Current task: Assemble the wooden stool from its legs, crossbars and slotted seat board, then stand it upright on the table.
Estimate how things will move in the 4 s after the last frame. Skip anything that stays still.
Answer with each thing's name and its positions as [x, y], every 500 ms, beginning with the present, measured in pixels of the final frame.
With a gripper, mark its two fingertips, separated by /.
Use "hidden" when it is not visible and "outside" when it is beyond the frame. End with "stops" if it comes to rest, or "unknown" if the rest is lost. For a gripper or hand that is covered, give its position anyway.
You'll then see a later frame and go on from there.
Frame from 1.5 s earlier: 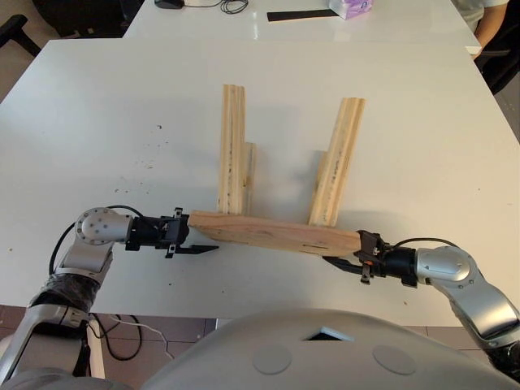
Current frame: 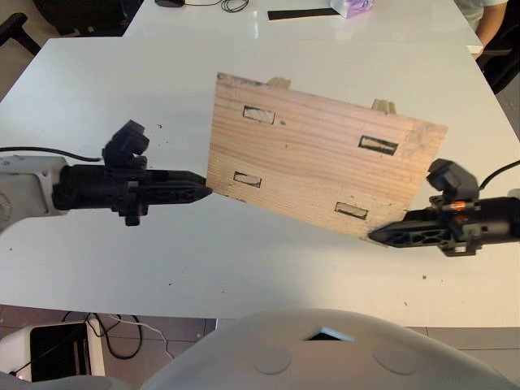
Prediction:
wooden stool: [314, 159] [306, 154] [297, 149] [293, 144] [289, 139] [284, 134] stops
left gripper: [213, 191]/[209, 181] [199, 195]/[196, 189] [184, 198]/[184, 196] [175, 206]/[176, 202] [165, 214]/[168, 208] [156, 222]/[160, 214] [174, 157]/[165, 153] [191, 137]/[186, 135] [201, 133]/[197, 132]
right gripper: [367, 236]/[371, 226] [362, 227]/[366, 219] [357, 219]/[361, 212] [364, 212]/[368, 207] [371, 205]/[375, 202] [379, 198]/[382, 197] [393, 166]/[409, 162] [387, 132]/[392, 130] [376, 138]/[382, 136]

